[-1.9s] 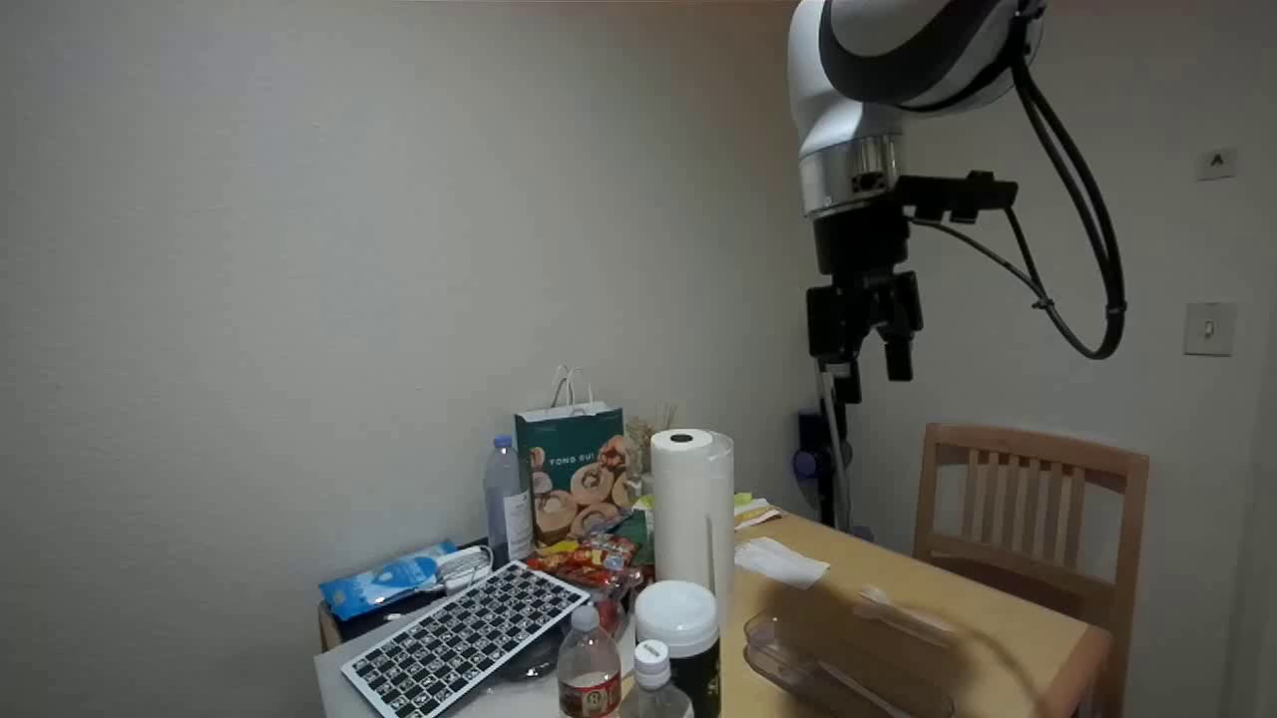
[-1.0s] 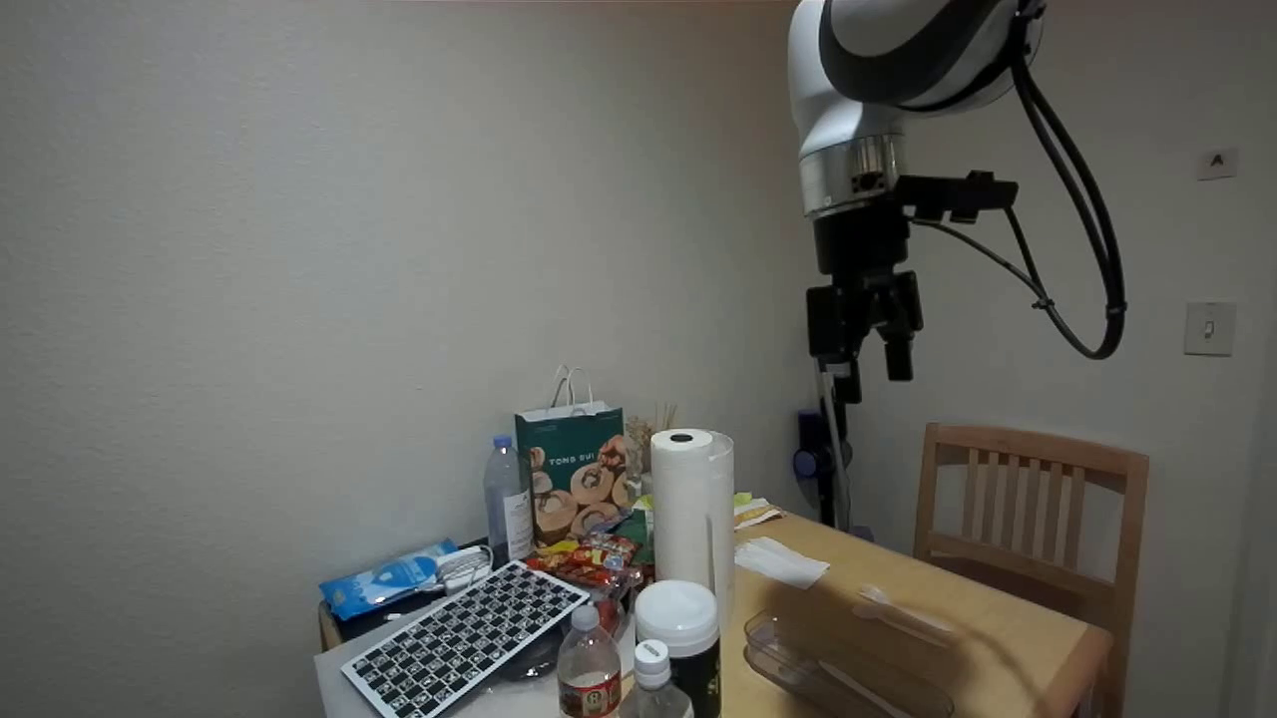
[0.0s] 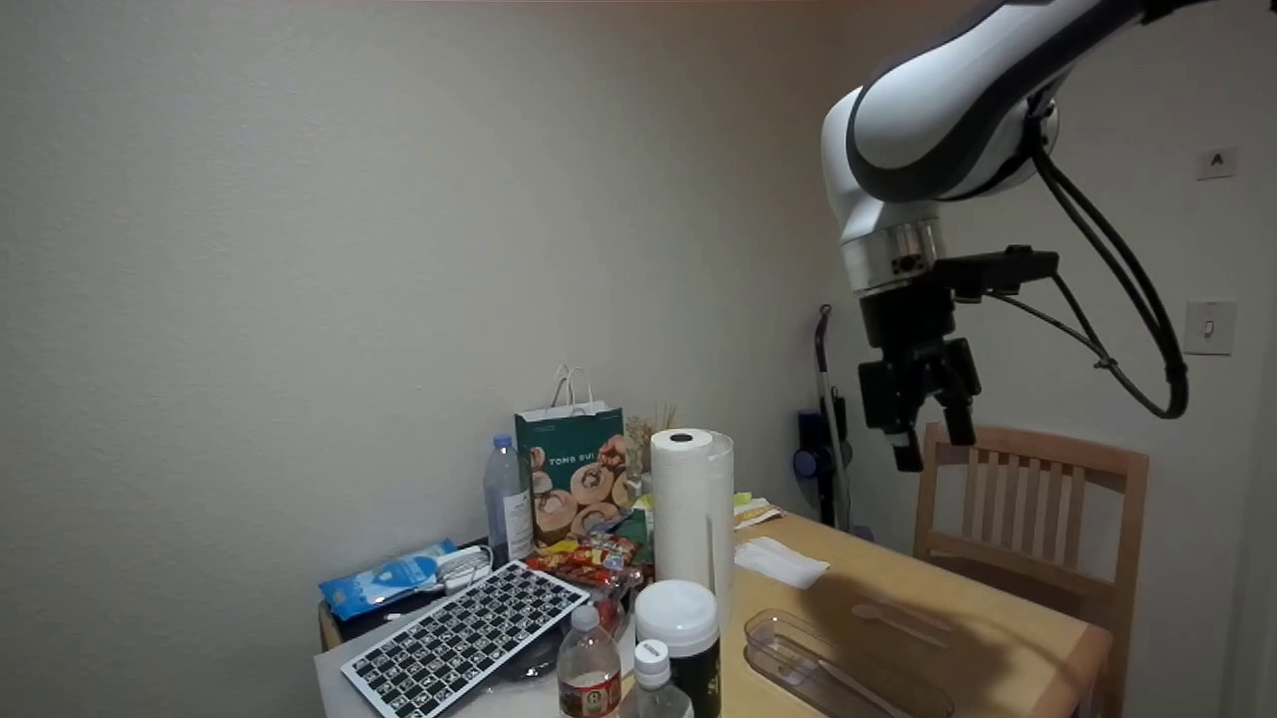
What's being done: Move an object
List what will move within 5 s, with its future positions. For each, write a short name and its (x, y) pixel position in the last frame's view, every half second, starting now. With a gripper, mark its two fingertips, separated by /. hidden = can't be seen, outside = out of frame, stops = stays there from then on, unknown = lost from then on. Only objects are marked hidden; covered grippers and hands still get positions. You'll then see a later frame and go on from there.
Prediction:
gripper: (964, 445)/(914, 470) (975, 451)/(926, 478) (991, 499)/(941, 528) (1019, 560)/(967, 591) (1007, 564)/(961, 597) (999, 616)/(969, 652) (992, 620)/(962, 655) (963, 620)/(932, 653) (932, 611)/(901, 642) (917, 616)/(892, 648) (898, 622)/(884, 654)

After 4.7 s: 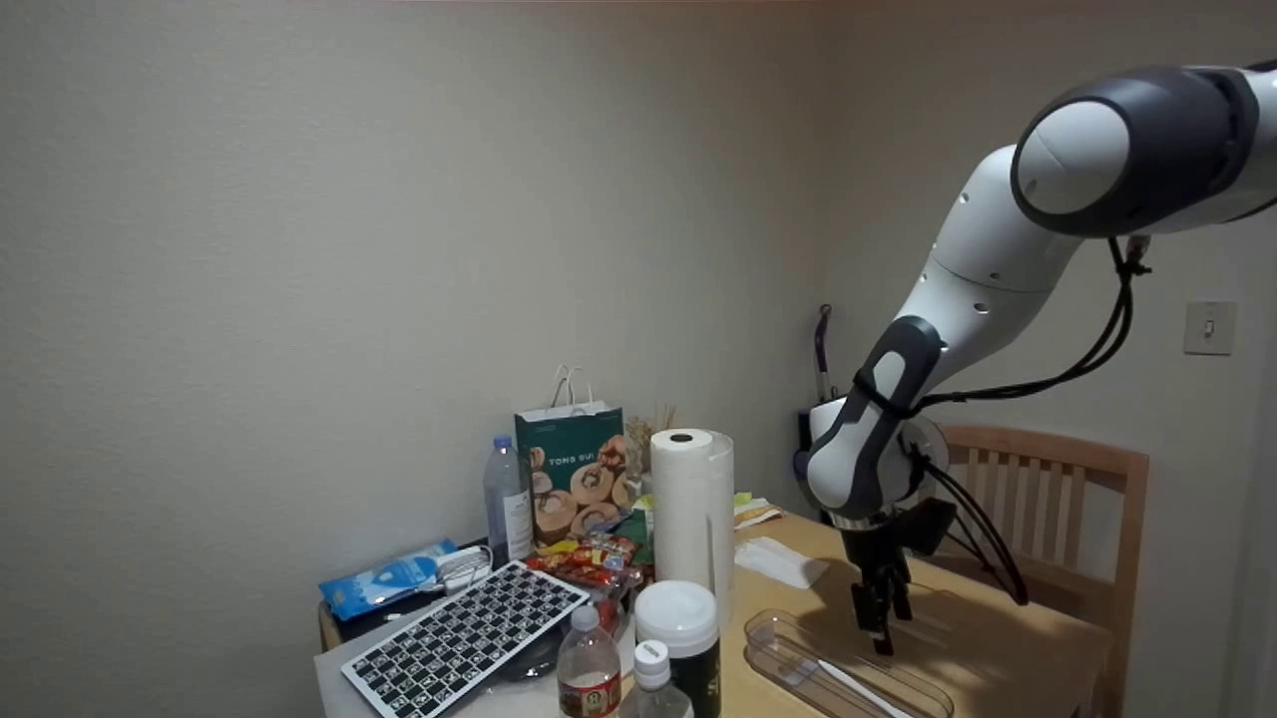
white plastic spoon: (898, 624) (898, 624) (898, 624) (898, 624) (898, 625) (896, 628) (891, 630) (867, 598) (849, 573) (845, 579) (846, 615)
gripper: (905, 620)/(887, 652) (897, 621)/(883, 653) (891, 616)/(877, 648) (889, 616)/(876, 648) (899, 623)/(888, 647) (901, 635)/(897, 644) (906, 639)/(904, 643) (879, 604)/(876, 607) (860, 577)/(857, 581) (858, 582)/(855, 586) (853, 622)/(850, 626)

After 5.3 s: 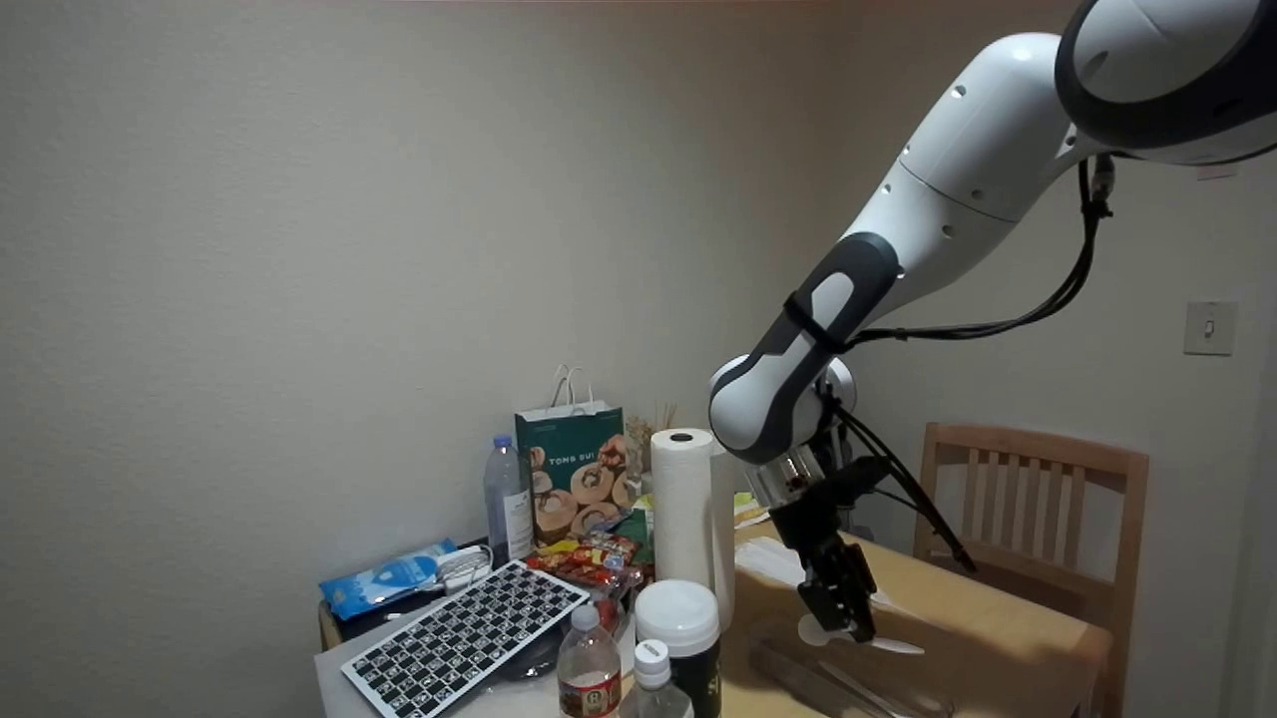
white plastic spoon: (858, 636) (848, 651) (838, 666) (834, 666) (836, 666) (838, 686) (831, 640) (822, 659) (818, 696) stops
clear plastic tray: (846, 674) (846, 674) (846, 674) (847, 674) (848, 675) (845, 675) (839, 637) (824, 648) (814, 678) stops
white plastic knife: (866, 692) (866, 692) (866, 692) (866, 692) (865, 693) (863, 693) (857, 651) (823, 667) (798, 702) stops
gripper: (872, 640)/(869, 644) (887, 676)/(884, 681) (867, 690)/(864, 695) (836, 651)/(832, 655) (851, 669)/(847, 673) (859, 675)/(840, 697) (851, 609)/(823, 639) (900, 566)/(864, 600) (941, 593)/(904, 630) (946, 597)/(910, 634) (965, 601)/(933, 640)

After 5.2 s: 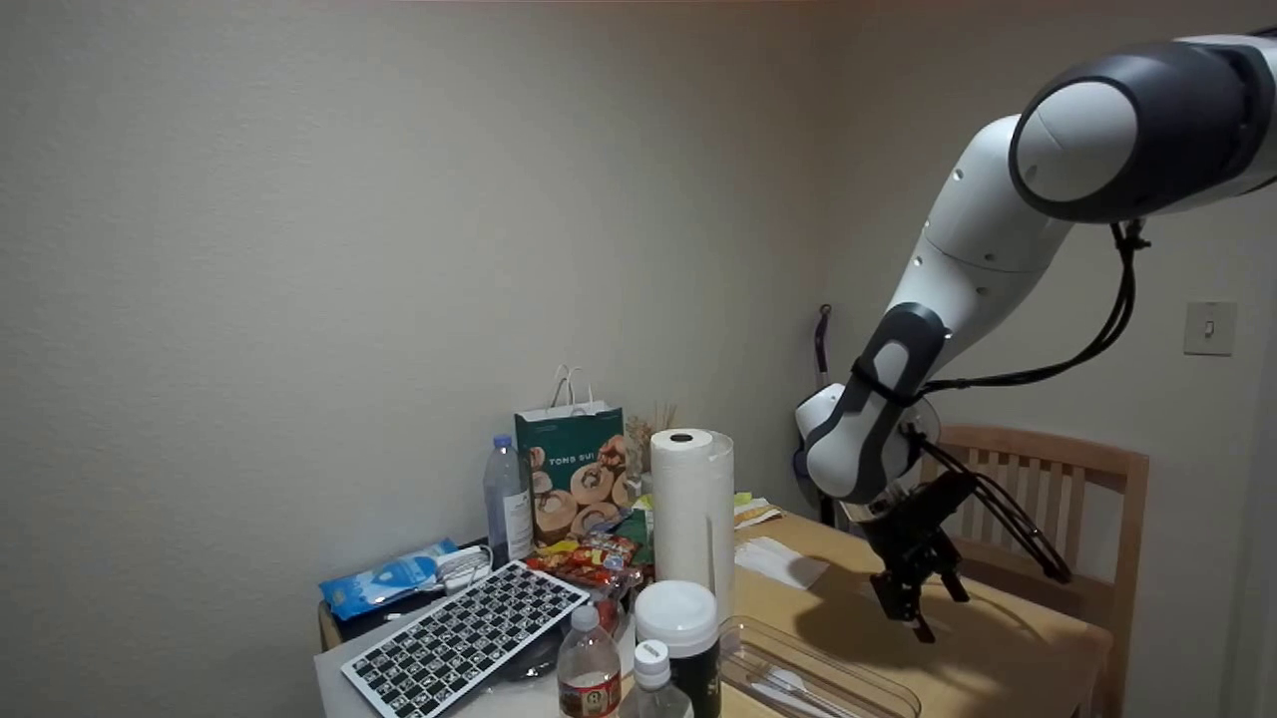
white plastic fork: (906, 608) (906, 608) (906, 608) (906, 608) (906, 608) (906, 608) (906, 608) (910, 584) (868, 534) (842, 529) (824, 541)
gripper: (962, 601)/(931, 639) (935, 589)/(918, 628) (925, 591)/(913, 631) (909, 596)/(903, 633) (889, 576)/(883, 612) (891, 597)/(887, 621) (893, 602)/(891, 608) (897, 580)/(896, 582) (860, 527)/(858, 529) (832, 523)/(830, 526) (816, 534)/(815, 536)

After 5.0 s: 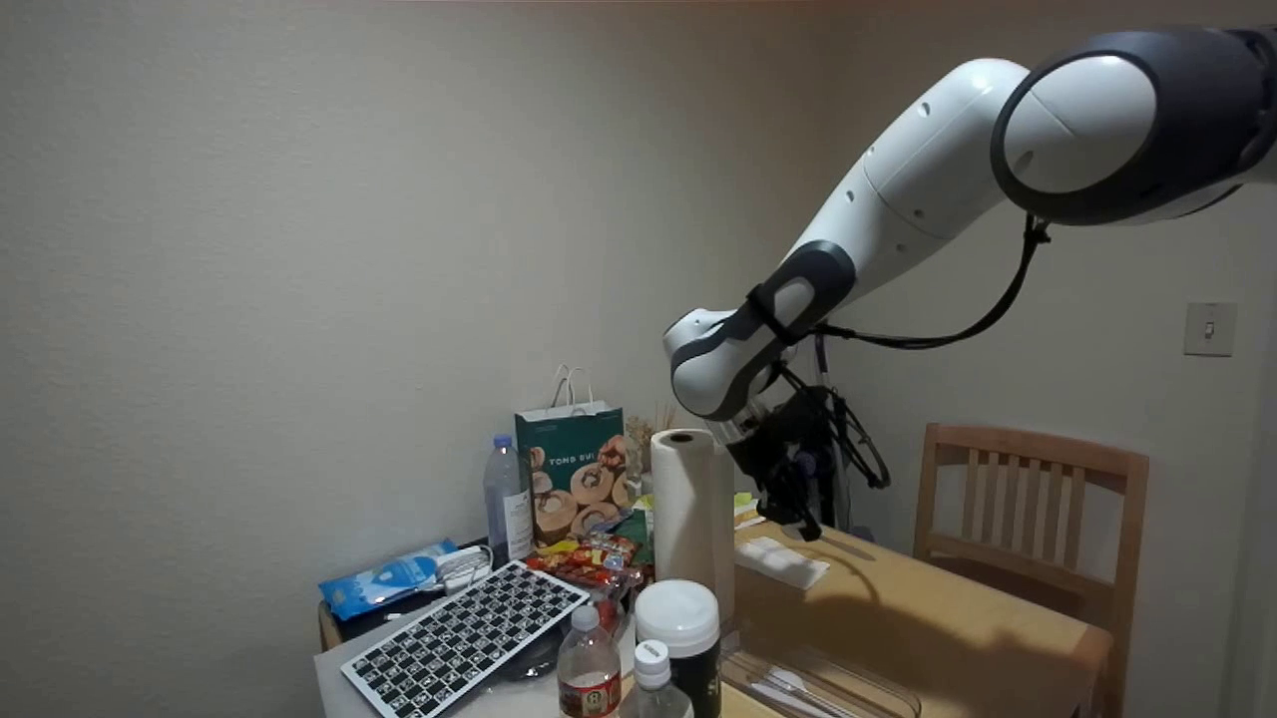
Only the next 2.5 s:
white plastic fork: (824, 541) (828, 563) (811, 583) (806, 596) (826, 694) (826, 694)
gripper: (816, 534)/(815, 536) (816, 560)/(815, 563) (799, 574)/(798, 576) (790, 594)/(789, 597) (791, 583)/(786, 606) (791, 559)/(780, 601)

